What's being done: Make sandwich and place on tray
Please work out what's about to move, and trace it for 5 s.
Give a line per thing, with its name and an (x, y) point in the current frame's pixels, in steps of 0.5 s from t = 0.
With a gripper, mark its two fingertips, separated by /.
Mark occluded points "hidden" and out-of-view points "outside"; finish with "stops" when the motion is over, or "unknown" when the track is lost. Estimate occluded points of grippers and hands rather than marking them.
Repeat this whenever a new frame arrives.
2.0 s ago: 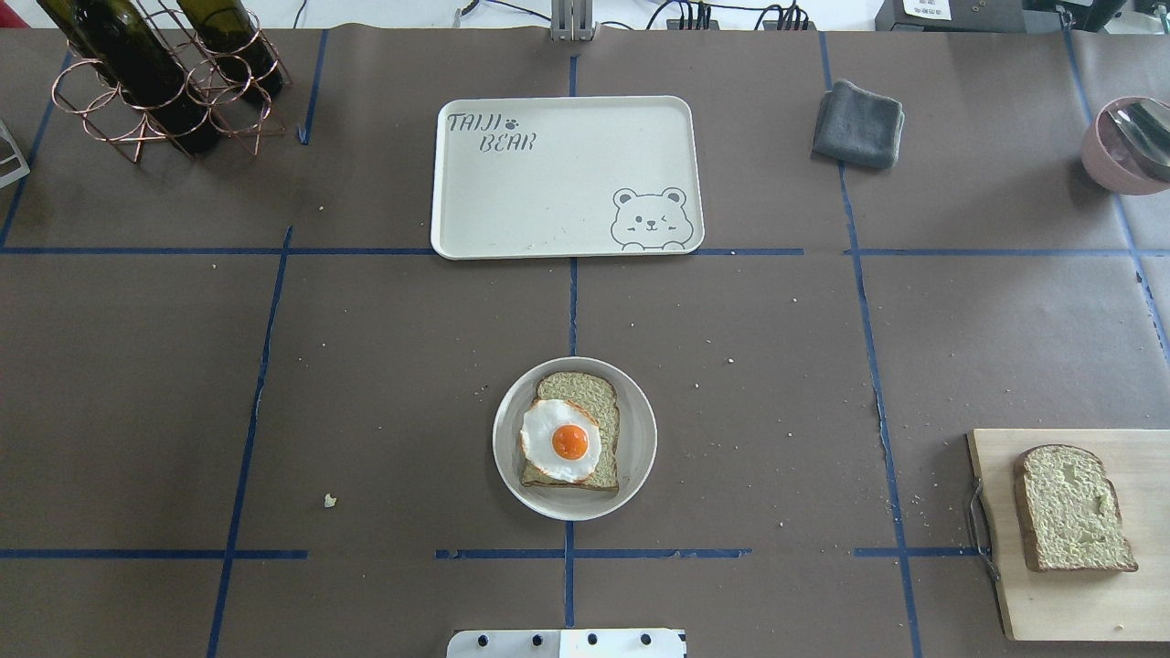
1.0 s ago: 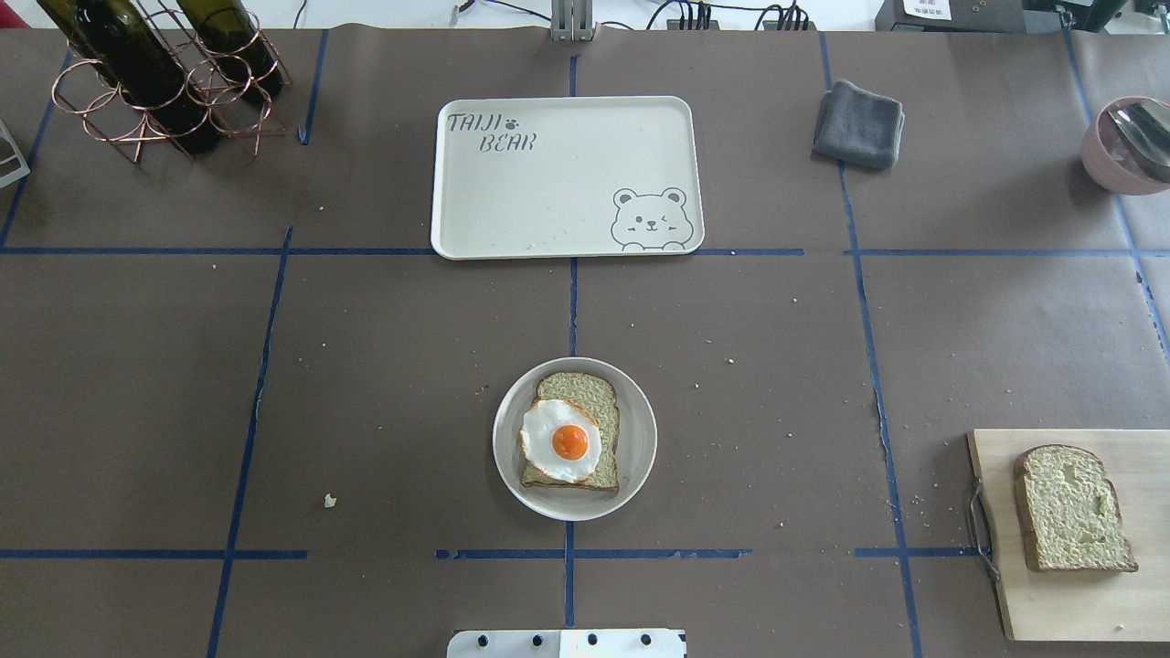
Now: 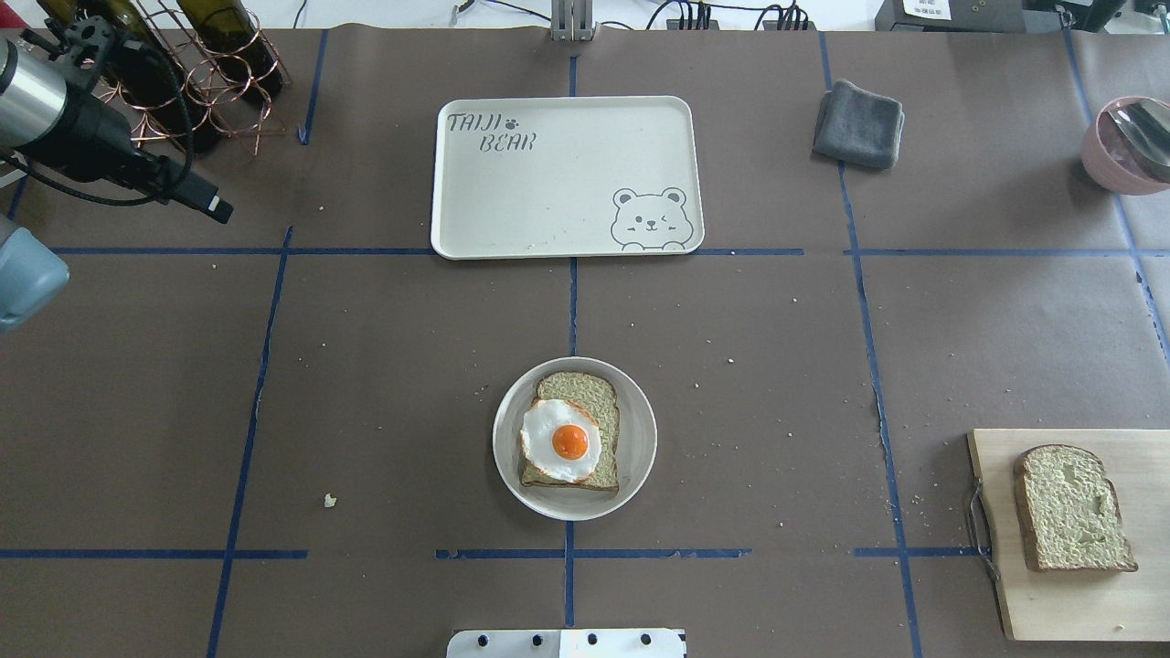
plain bread slice: (1073, 508) (1073, 508) (1073, 508) (1073, 508) (1073, 508) (1073, 508) (1073, 508) (1079, 512) (1071, 512) (1037, 467) (1002, 425)
robot's left gripper: (170, 198)/(224, 216) (227, 227)/(286, 240) (256, 234)/(318, 243) (259, 235)/(321, 244) (258, 236)/(320, 244) (257, 236)/(319, 245) (256, 236)/(317, 245) stops
robot's right gripper: outside (1146, 422)/outside (1104, 472)/outside (1086, 495)/(1149, 498) (1090, 507)/(1147, 509) (1093, 513)/(1139, 515) (1093, 517)/(1136, 518) (1098, 517)/(1127, 518) (1098, 515)/(1107, 515) (1076, 491)/(1085, 491) (1016, 412)/(1021, 413)

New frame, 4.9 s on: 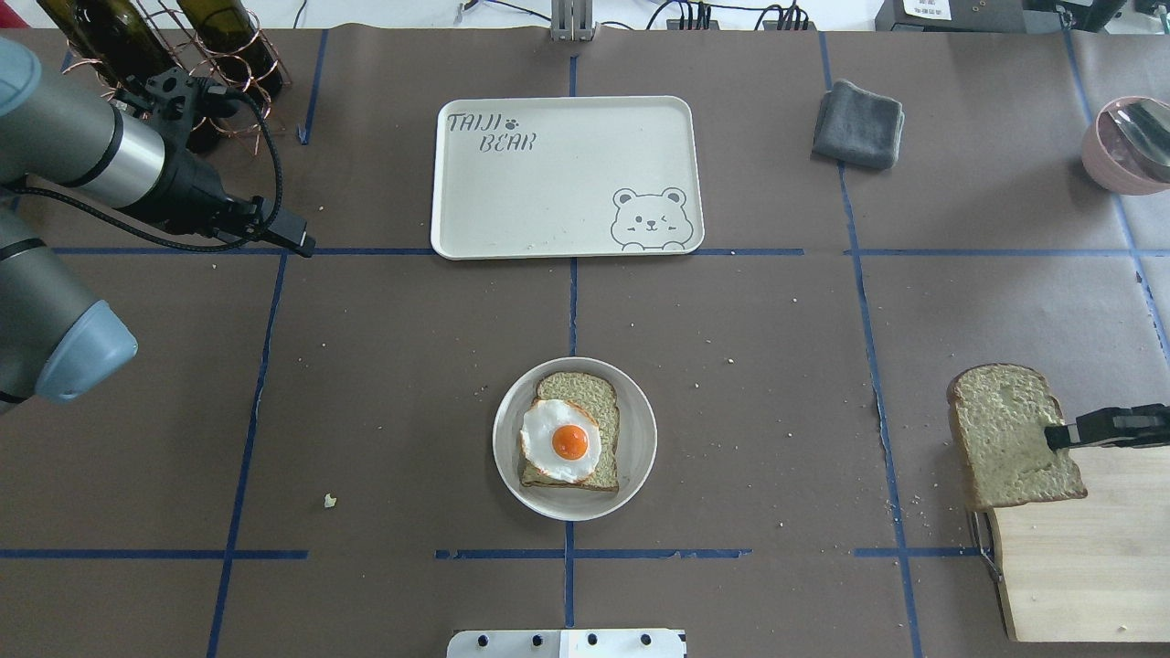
plain bread slice: (1013, 435) (875, 357) (645, 364) (598, 399) (566, 424) (569, 426) (569, 426) (569, 426) (569, 426) (569, 429) (579, 440)
robot's left gripper: (249, 241)/(310, 250) (249, 243)/(311, 251) (249, 245)/(311, 252) (248, 246)/(310, 252) (249, 247)/(310, 253) (278, 262)/(340, 267) (370, 335)/(433, 332) (440, 416)/(493, 412) (476, 453)/(514, 451) (486, 459)/(512, 458) (505, 456)/(508, 456)
robot's right gripper: (1046, 438)/(1050, 438) (891, 350)/(895, 351) (684, 370)/(690, 372) (599, 418)/(605, 419) (597, 430)/(604, 431) (583, 401)/(632, 413) (646, 327)/(717, 349) (729, 299)/(805, 309) (765, 282)/(841, 290) (797, 278)/(873, 284) (828, 279)/(904, 282)

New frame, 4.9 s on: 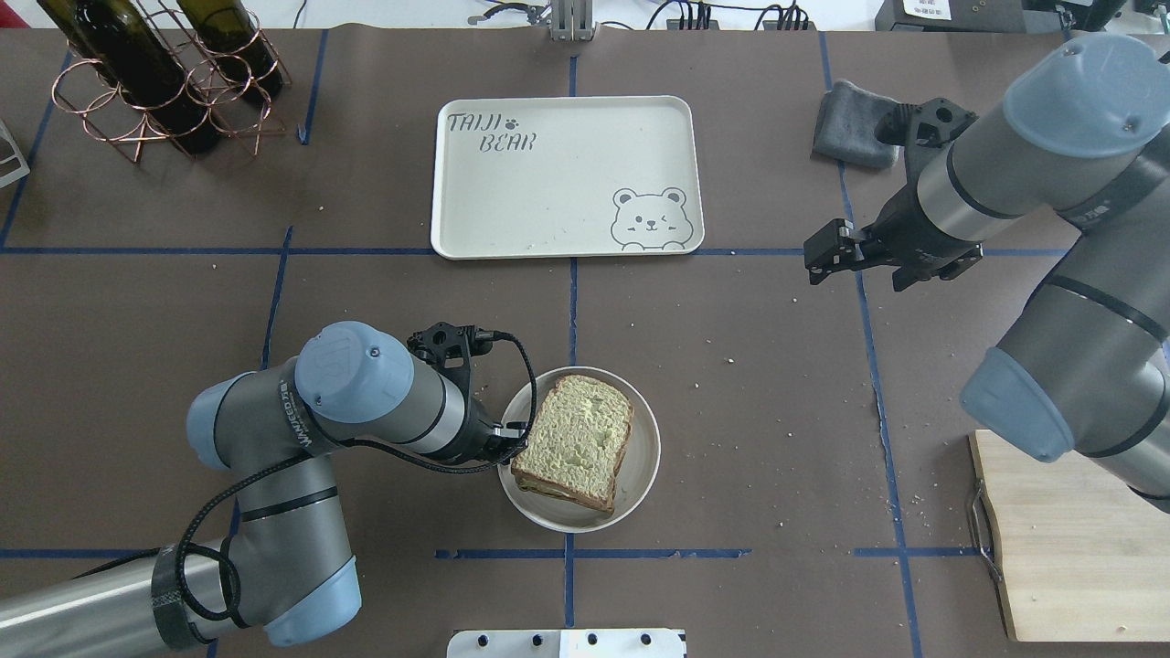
plain bread slice: (574, 442) (590, 433) (595, 357) (584, 220) (574, 153) (566, 131) (567, 143) stops
round white plate: (578, 450) (592, 442) (597, 370) (588, 242) (580, 174) (573, 148) (570, 163) stops
bread slice with egg: (576, 446) (590, 440) (597, 370) (590, 245) (581, 178) (575, 153) (574, 166) stops
fried egg: hidden hidden (586, 378) (584, 247) (578, 176) (571, 152) (570, 164) stops
robot's left gripper: (503, 457)/(506, 457) (519, 445)/(522, 444) (522, 372)/(525, 371) (530, 282)/(532, 280) (537, 219)/(539, 217) (538, 203)/(539, 201) (523, 223)/(537, 200) (455, 246)/(501, 201) (350, 229)/(416, 206) (229, 204)/(304, 201) (31, 171)/(109, 190)
robot's right gripper: (814, 277)/(890, 282) (888, 282)/(963, 277) (1002, 294)/(1075, 278) (1163, 295)/outside outside outside outside outside outside outside outside

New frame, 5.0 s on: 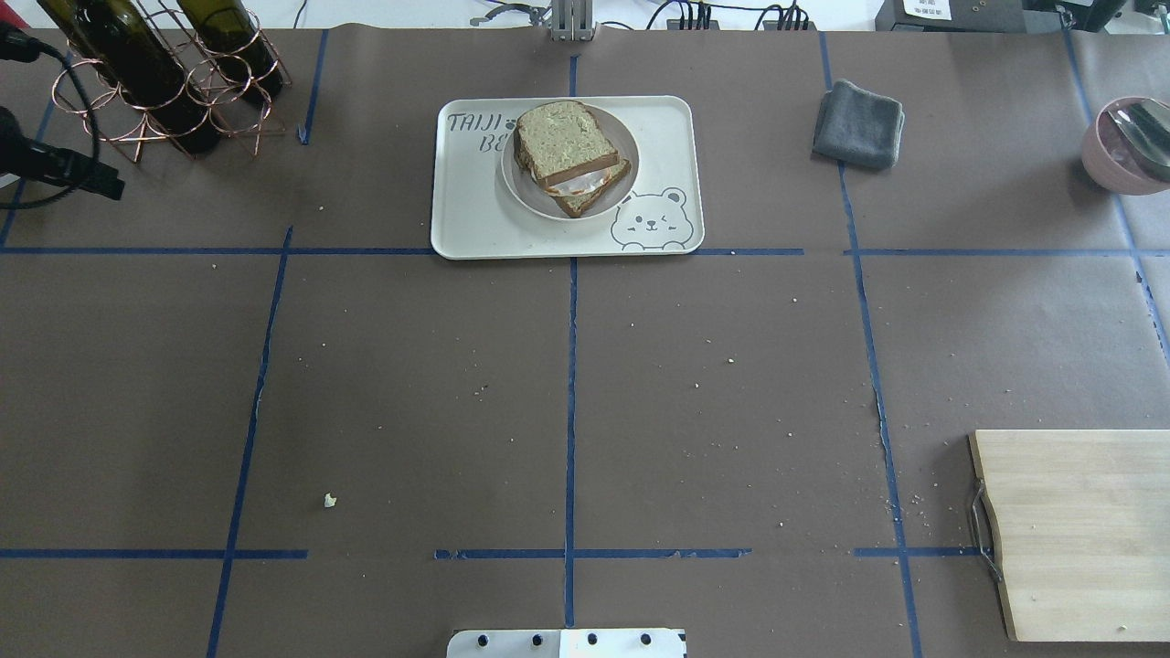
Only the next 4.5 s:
robot's left gripper: (31, 171)/(109, 190) outside outside outside outside outside outside outside stops

